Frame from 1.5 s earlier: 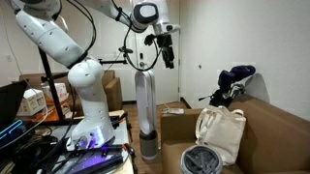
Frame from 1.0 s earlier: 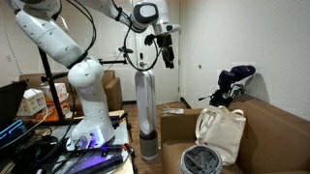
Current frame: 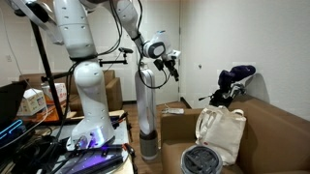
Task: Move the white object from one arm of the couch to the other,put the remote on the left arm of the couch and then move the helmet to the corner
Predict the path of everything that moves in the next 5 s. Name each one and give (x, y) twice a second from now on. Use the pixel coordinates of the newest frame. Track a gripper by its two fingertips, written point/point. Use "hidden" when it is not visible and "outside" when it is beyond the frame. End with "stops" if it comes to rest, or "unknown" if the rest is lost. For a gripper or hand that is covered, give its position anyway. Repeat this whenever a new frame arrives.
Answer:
white power strip: (174, 111) (174, 111) (174, 111) (174, 111) (174, 111) (174, 111) (175, 111) (176, 110) (178, 104) (180, 98) (182, 91)
gripper: (177, 81)/(173, 76) (182, 90)/(178, 85) (178, 94)/(175, 90) (176, 103)/(174, 98) (177, 111)/(175, 106) (178, 114)/(177, 108) (178, 114)/(178, 110) (179, 111)/(179, 110) (182, 107)/(182, 106) (186, 100)/(186, 99) (186, 93)/(186, 93)

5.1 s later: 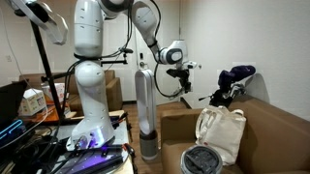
white power strip: (182, 90) (191, 96) (197, 101) (201, 105) (206, 112) (216, 127) (225, 150) (228, 155) (231, 163) (231, 167) (231, 170)
gripper: (186, 93)/(186, 93) (197, 95)/(196, 94) (203, 105)/(202, 104) (205, 108)/(204, 107) (214, 115)/(213, 114) (223, 131)/(222, 130) (234, 155)/(232, 154) (238, 161)/(236, 159) (237, 167)/(235, 165) (233, 170)/(232, 169) outside

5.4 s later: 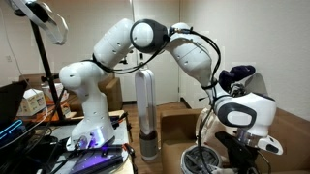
gripper: outside outside outside outside/(245, 160) (250, 147)/(239, 135) (222, 121)/(214, 114) (215, 110)/(208, 104) (208, 109)/(202, 104) (196, 103)/(191, 99) (185, 92)/(181, 91) (185, 91)/(181, 90)

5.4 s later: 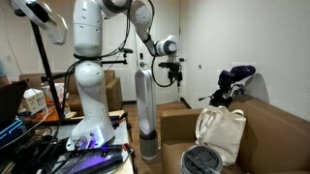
gripper: (179, 86)/(172, 84) (170, 75)/(163, 74) (169, 73)/(162, 72) (161, 74)/(155, 73) (153, 72)/(147, 71) (151, 66)/(145, 66) (151, 66)/(144, 65) (150, 68)/(143, 67) (147, 64)/(141, 64) (148, 68)/(142, 67) (146, 70)/(143, 69)

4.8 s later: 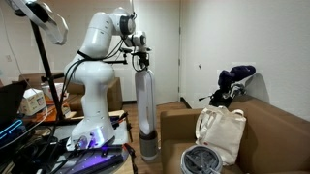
small silver remote: (144, 70) (144, 69) (145, 69) (149, 64) (155, 62) (164, 69) (167, 79) (166, 82) (173, 89) (178, 98) (176, 106)
gripper: (147, 70)/(142, 69) (146, 69)/(144, 69) (146, 69)/(145, 69) (149, 63)/(147, 63) (157, 62)/(155, 62) (167, 68)/(165, 68) (170, 80)/(168, 80) (167, 83)/(165, 82) (175, 89)/(174, 88) (179, 100)/(178, 98) (178, 108)/(177, 106)

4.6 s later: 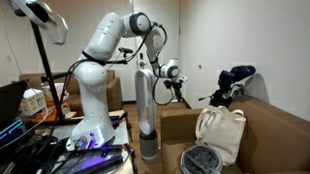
small silver remote: (178, 101) (176, 107) (175, 110) (175, 112) stops
gripper: (179, 102)/(178, 100) (178, 109)/(177, 107) (177, 111)/(176, 109) (177, 113)/(177, 111) (178, 113)/(177, 109) (178, 103)/(176, 99) (181, 91)/(177, 87) (185, 101)/(181, 97) (185, 105)/(181, 101) (190, 117)/(185, 111) (193, 131)/(188, 124)

